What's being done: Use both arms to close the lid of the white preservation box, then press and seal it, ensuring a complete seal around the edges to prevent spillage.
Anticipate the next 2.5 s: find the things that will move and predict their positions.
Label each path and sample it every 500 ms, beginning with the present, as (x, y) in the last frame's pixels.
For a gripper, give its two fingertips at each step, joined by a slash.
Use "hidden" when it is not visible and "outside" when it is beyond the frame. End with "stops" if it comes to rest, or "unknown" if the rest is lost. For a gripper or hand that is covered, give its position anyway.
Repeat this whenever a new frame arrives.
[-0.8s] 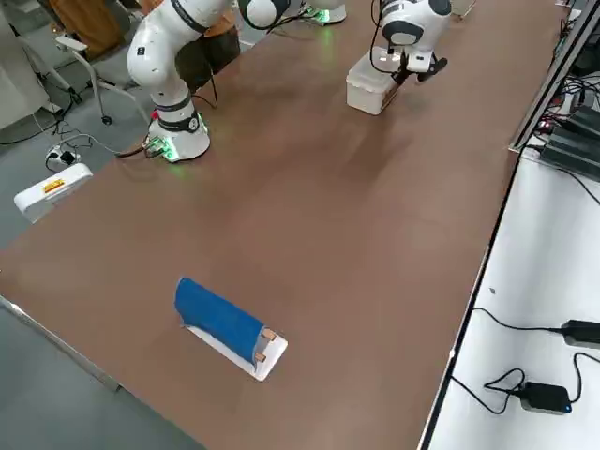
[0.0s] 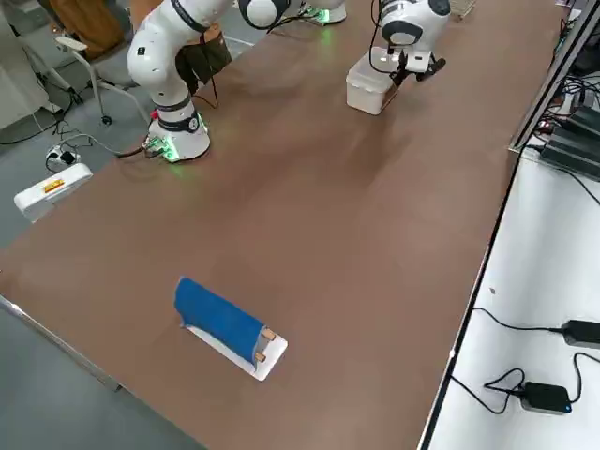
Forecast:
black robot gripper: (397, 86)/(417, 80) (407, 75)/(427, 66) (418, 65)/(436, 52) (391, 67)/(412, 52) (364, 70)/(387, 52) (337, 72)/(363, 53)

